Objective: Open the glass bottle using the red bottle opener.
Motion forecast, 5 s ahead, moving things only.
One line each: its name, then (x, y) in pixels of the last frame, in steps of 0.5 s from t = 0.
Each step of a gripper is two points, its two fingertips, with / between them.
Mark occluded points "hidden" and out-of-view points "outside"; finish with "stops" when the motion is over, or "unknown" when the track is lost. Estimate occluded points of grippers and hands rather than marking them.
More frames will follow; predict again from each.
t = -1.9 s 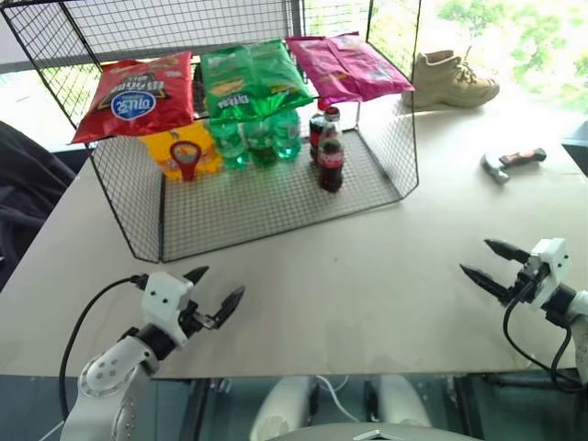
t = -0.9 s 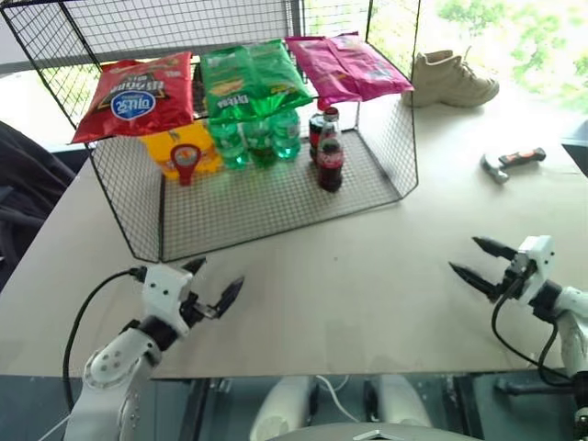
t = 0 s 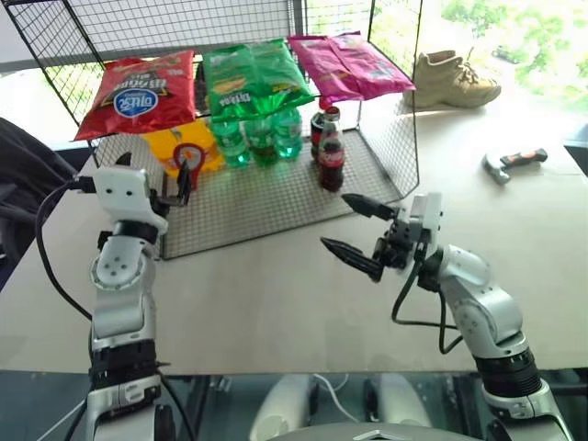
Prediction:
red bottle opener: (190, 163) (185, 161) (179, 164) (178, 160) (172, 161) (150, 157) (171, 169) (263, 201) (309, 220) (314, 225) (331, 225)
glass cola bottle: (332, 154) (328, 153) (324, 152) stops
left gripper: (129, 152)/(186, 159) (163, 162)/(211, 171) (171, 155)/(218, 167) (176, 152)/(198, 155) (171, 152)/(183, 154) (146, 141)/(157, 144) (173, 156)/(186, 157) (276, 196)/(285, 199) (326, 218)/(333, 221) (332, 225)/(338, 227) (331, 238)/(338, 255)
right gripper: (341, 196)/(321, 238) (347, 187)/(322, 227) (351, 184)/(322, 223) (351, 185)/(322, 224) (350, 186)/(322, 224) (349, 186)/(320, 224) (350, 188)/(322, 227) (330, 226)/(314, 262) (316, 252)/(308, 281) (310, 261)/(304, 272) (323, 258)/(319, 265)

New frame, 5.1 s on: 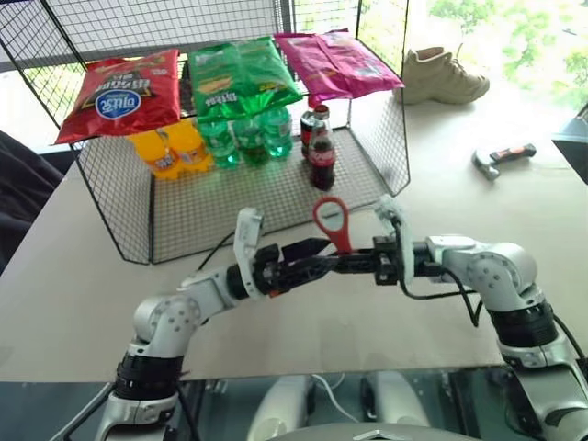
red bottle opener: (334, 224) (403, 207) (430, 160) (437, 146) (435, 147) (434, 152) (432, 154) (429, 149) (424, 146) (423, 147) (419, 148)
glass cola bottle: (322, 152) (324, 152) (328, 152) (327, 152) (324, 152) (322, 152) (323, 152) (320, 189) (326, 222) stops
left gripper: (331, 241)/(338, 261) (296, 203)/(316, 222) (294, 150)/(324, 173) (303, 140)/(336, 160) (309, 137)/(342, 155) (312, 131)/(346, 148) (313, 132)/(345, 148) (317, 175)/(349, 196) (331, 204)/(355, 230) (329, 190)/(361, 229) (324, 185)/(355, 222)
right gripper: (326, 256)/(322, 264) (389, 231)/(384, 234) (411, 180)/(405, 184) (417, 163)/(410, 167) (416, 164)/(408, 167) (414, 168)/(407, 171) (413, 171)/(406, 174) (410, 165)/(402, 169) (406, 163)/(399, 166) (404, 164)/(397, 166) (400, 164)/(393, 167)

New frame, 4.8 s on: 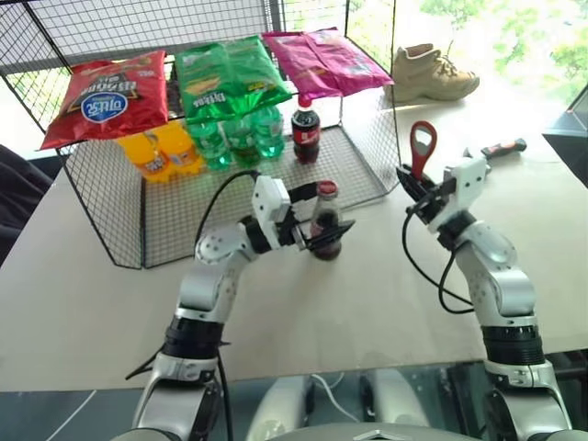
red bottle opener: (422, 149) (414, 147) (409, 149) (375, 175) (350, 191) (346, 191) (344, 191) (344, 191) (345, 188) (347, 186) (349, 183)
left gripper: (324, 184)/(356, 221) (323, 187)/(355, 223) (331, 188)/(351, 211) (332, 188)/(349, 205) (331, 188)/(347, 205) (329, 188)/(345, 204) (328, 187)/(344, 203) (328, 187)/(344, 203) (329, 187)/(345, 202) stops
right gripper: (403, 164)/(396, 167) (396, 164)/(390, 166) (392, 166)/(386, 169) (372, 179)/(367, 186) (358, 182)/(355, 191) (355, 178)/(351, 186) (351, 178)/(348, 187) (351, 179)/(348, 188) (355, 171)/(352, 180) (357, 165)/(355, 173) (358, 160)/(356, 169)

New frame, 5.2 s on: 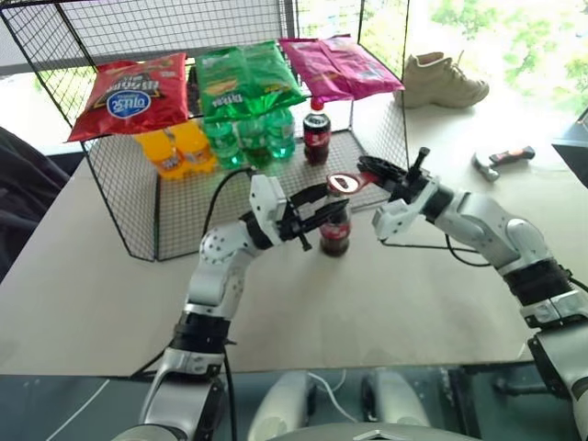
red bottle opener: (350, 181) (356, 180) (362, 176) (365, 173) (368, 165) (365, 167) (363, 173) (361, 174) (356, 177) stops
glass cola bottle: (335, 221) (340, 220) (345, 218) (347, 214) (347, 212) (344, 211) (343, 212) stops
left gripper: (334, 184)/(349, 199) (339, 183)/(355, 198) (345, 179)/(360, 196) (347, 178)/(362, 194) (347, 174)/(363, 188) (347, 171)/(362, 185) (344, 174)/(359, 188) (343, 175)/(357, 188) (338, 191)/(360, 218) (338, 187)/(363, 218) (340, 177)/(369, 208)
right gripper: (359, 157)/(357, 165) (364, 155)/(362, 163) (371, 151)/(369, 159) (375, 146)/(372, 155) (378, 141)/(374, 149) (375, 145)/(372, 153) (373, 157)/(370, 165) (373, 156)/(369, 164) (366, 155)/(362, 164) stops

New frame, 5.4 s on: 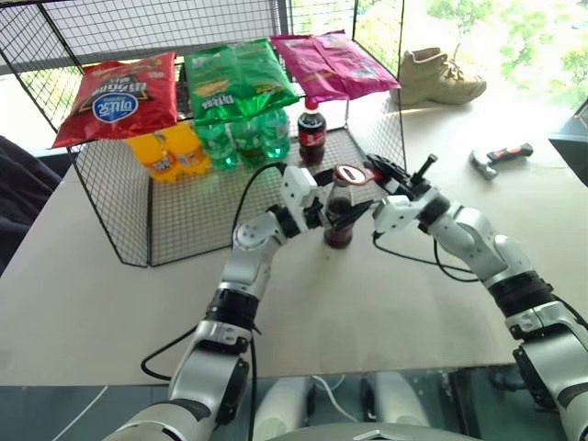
left gripper: (342, 169)/(373, 200) (342, 169)/(374, 200) (342, 168)/(376, 200) (343, 168)/(376, 198) (347, 170)/(373, 185) (346, 171)/(373, 189) (344, 176)/(375, 207) (346, 176)/(374, 203) (348, 176)/(373, 200) stops
right gripper: (367, 154)/(363, 163) (367, 154)/(363, 162) (367, 153)/(363, 161) (367, 152)/(363, 161) (369, 152)/(366, 161) (369, 153)/(365, 161) (367, 153)/(363, 161) (367, 151)/(364, 159) (368, 148)/(364, 157) (370, 141)/(366, 150) (372, 138)/(369, 146)

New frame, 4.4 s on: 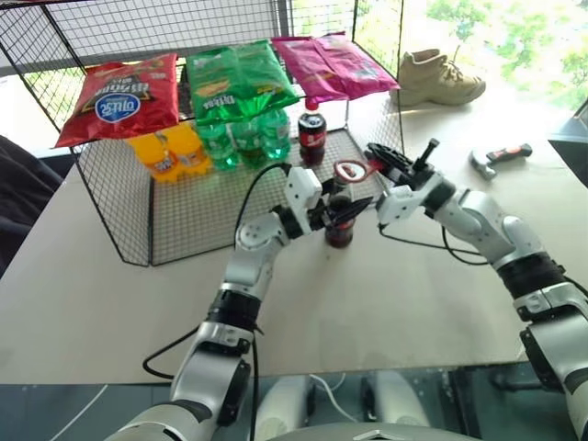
red bottle opener: (357, 169) (363, 161) (355, 175) (356, 172) (359, 168) (363, 166) (367, 165) (370, 165) (409, 122) (408, 118) (367, 158)
left gripper: (349, 175)/(373, 198) (350, 175)/(374, 198) (350, 175)/(374, 198) (350, 175)/(374, 197) (352, 173)/(376, 194) (355, 171)/(379, 193) (358, 171)/(382, 193) (361, 171)/(385, 194) (364, 173)/(383, 197) stops
right gripper: (368, 143)/(365, 152) (374, 132)/(371, 141) (362, 162)/(359, 170) (365, 153)/(362, 161) (367, 146)/(365, 154) (370, 142)/(368, 151) (373, 141)/(372, 150) (377, 141)/(375, 149) (424, 92)/(421, 101) (424, 92)/(421, 102) (374, 146)/(371, 154)

